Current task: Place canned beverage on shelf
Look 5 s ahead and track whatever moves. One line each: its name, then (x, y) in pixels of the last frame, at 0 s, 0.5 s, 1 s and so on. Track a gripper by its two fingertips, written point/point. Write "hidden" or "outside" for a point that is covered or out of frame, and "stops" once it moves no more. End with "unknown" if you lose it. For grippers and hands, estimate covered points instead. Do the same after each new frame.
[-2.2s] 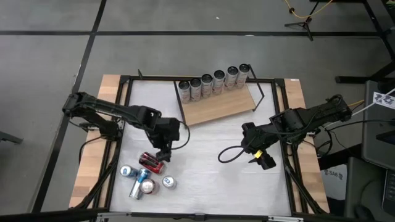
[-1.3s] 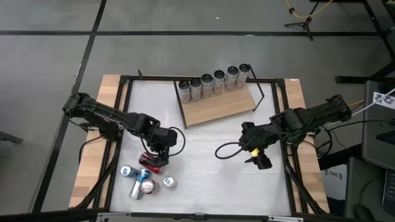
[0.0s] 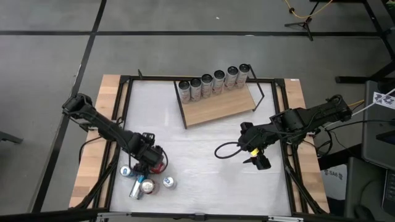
red soda can: (151, 163) (153, 159) (159, 149) (165, 140) (168, 136) (171, 135) (172, 134) (172, 136) (174, 139) (181, 143) (197, 147)
robot's left gripper: (151, 149)/(147, 165) (152, 151)/(149, 167) (159, 142)/(157, 157) (161, 134)/(162, 149) (162, 126)/(163, 141) (166, 126)/(167, 140) (169, 127)/(168, 141) (170, 127)/(167, 141) (169, 133)/(167, 143) (176, 143)/(176, 153) (197, 146)/(196, 156)
robot's right gripper: (243, 163)/(237, 147) (243, 163)/(237, 147) (237, 157)/(233, 141) (233, 156)/(230, 140) (233, 156)/(230, 140) (233, 156)/(230, 140) (233, 156)/(230, 140) (233, 157)/(230, 140) (229, 153)/(227, 136) (223, 148)/(223, 131) (224, 148)/(222, 131)

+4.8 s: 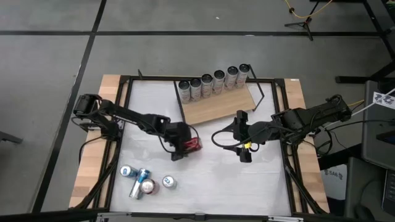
red soda can: (189, 146) (203, 151) (207, 155) (208, 156) (206, 160) (205, 162) stops
robot's left gripper: (187, 145)/(188, 155) (204, 153)/(201, 162) (207, 159)/(203, 166) (208, 159)/(203, 166) (206, 164)/(200, 170) stops
robot's right gripper: (223, 148)/(223, 131) (227, 156)/(221, 139) (224, 161)/(215, 144) (222, 163)/(213, 147) (214, 164)/(205, 149) (212, 167)/(203, 153) (213, 167)/(203, 153) (213, 167)/(204, 152) (214, 168)/(204, 151) (212, 169)/(201, 151) (210, 170)/(200, 152)

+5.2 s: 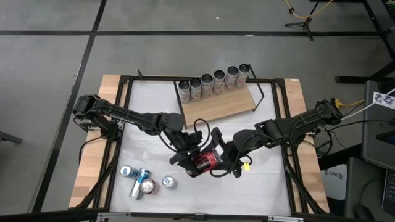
red soda can: (204, 162) (204, 162) (207, 162) (212, 156) (219, 142) (228, 124) (232, 114) (237, 104) (240, 96) stops
robot's left gripper: (204, 166)/(198, 172) (206, 164)/(200, 171) (206, 160)/(201, 167) (201, 155)/(199, 161) (201, 145)/(200, 149) (201, 144)/(199, 150) (204, 142)/(200, 150) (206, 136)/(205, 145) (206, 139)/(205, 149) stops
robot's right gripper: (210, 168)/(201, 153) (210, 168)/(202, 154) (212, 166)/(205, 152) (217, 161)/(210, 147) (224, 150)/(218, 136) (234, 127)/(231, 114) (240, 104)/(239, 92) (242, 97)/(242, 87) (241, 98)/(242, 88) stops

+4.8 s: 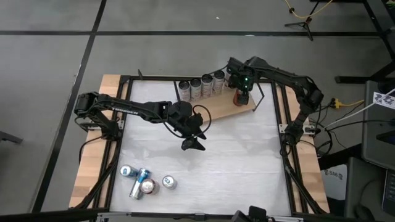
robot's left gripper: (206, 139)/(205, 149) (206, 139)/(205, 149) (206, 139)/(205, 149) (206, 139)/(205, 149) (204, 144)/(202, 153) (200, 150)/(197, 159) (184, 154)/(178, 166) (173, 163)/(165, 177) (172, 170)/(164, 184) (173, 176)/(167, 190) (173, 174)/(168, 189)
robot's right gripper: (240, 100)/(243, 90) (240, 101)/(243, 90) (240, 101)/(243, 90) (239, 97)/(242, 85) (237, 94)/(239, 82) (222, 116)/(222, 101) (214, 140)/(214, 122) (207, 146)/(207, 127) stops

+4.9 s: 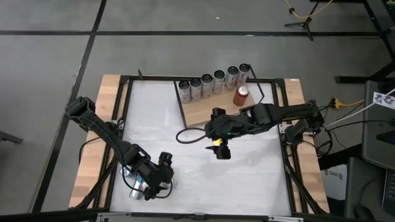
slim blue and silver can: (169, 183) (169, 183) (169, 183) (171, 181) (181, 169) (192, 148) (192, 144) stops
robot's left gripper: (174, 174)/(168, 188) (171, 175)/(169, 190) (171, 175)/(169, 191) (172, 176)/(170, 190) (185, 166)/(183, 176) (202, 142)/(198, 151) (195, 140)/(190, 148) (194, 140)/(189, 148) (195, 138)/(189, 148) (197, 136)/(191, 146) (192, 128)/(187, 140)
robot's right gripper: (206, 147)/(205, 129) (206, 147)/(205, 129) (206, 147)/(205, 129) (206, 147)/(205, 129) (206, 147)/(205, 129) (215, 145)/(213, 127) (214, 141)/(213, 123) (214, 141)/(212, 123) (214, 141)/(212, 123) (214, 141)/(212, 123) (207, 142)/(206, 123)

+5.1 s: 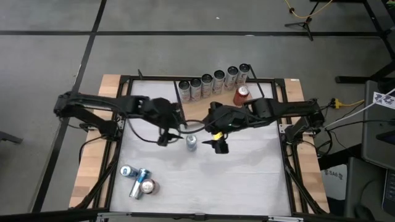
slim blue and silver can: (191, 143) (191, 143) hidden hidden hidden hidden (196, 116) (193, 106) (191, 107) (189, 109) (188, 109)
robot's left gripper: (188, 126)/(184, 138) (159, 117)/(156, 130) (150, 112)/(147, 125) (149, 114)/(146, 126) (149, 114)/(146, 126) (149, 110)/(147, 123) stops
robot's right gripper: (203, 142)/(201, 123) (187, 148)/(186, 131) (185, 147)/(184, 132) (189, 147)/(188, 132) (190, 148)/(189, 133) (192, 144)/(191, 135) (196, 128)/(195, 118) (192, 108)/(192, 98) (190, 110)/(190, 101) stops

